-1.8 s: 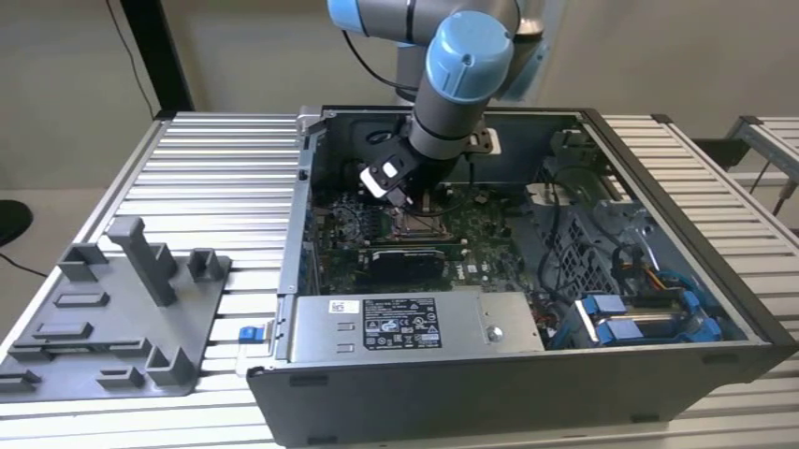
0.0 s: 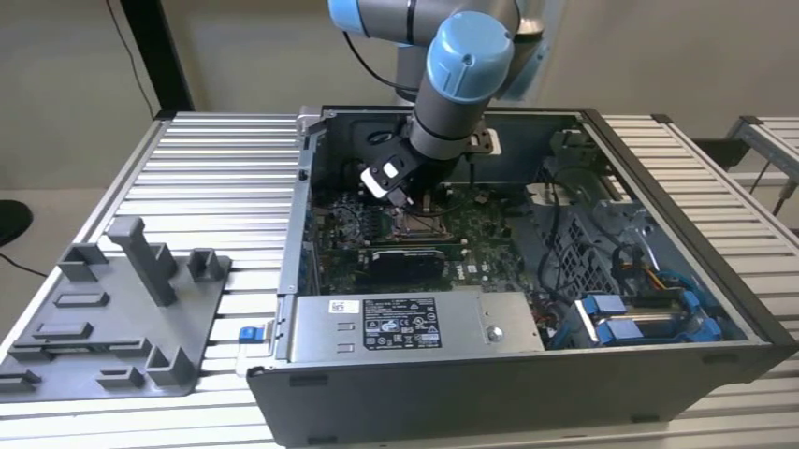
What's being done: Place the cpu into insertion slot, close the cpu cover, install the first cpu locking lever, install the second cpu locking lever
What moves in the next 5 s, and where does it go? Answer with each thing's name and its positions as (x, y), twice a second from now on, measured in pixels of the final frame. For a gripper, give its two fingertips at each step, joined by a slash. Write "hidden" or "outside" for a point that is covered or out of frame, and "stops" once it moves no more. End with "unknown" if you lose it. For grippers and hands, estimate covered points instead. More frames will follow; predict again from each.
gripper: (407, 210)/(407, 210) (407, 209)/(407, 209) (407, 208)/(407, 208) (407, 208)/(407, 208) (407, 204)/(407, 204) (407, 199)/(407, 199) (408, 189)/(408, 189) (409, 178)/(409, 178) (409, 168)/(409, 168) (407, 171)/(407, 171) (398, 173)/(398, 173)

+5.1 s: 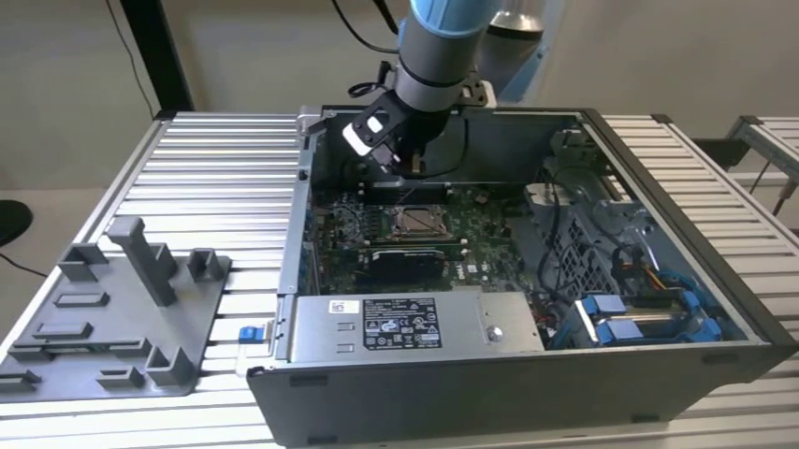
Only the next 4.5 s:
gripper: (397, 174)/(397, 174) (394, 183)/(394, 183) (390, 188)/(390, 188) (390, 193)/(390, 193) (390, 198)/(390, 198) (390, 202)/(390, 202) stops

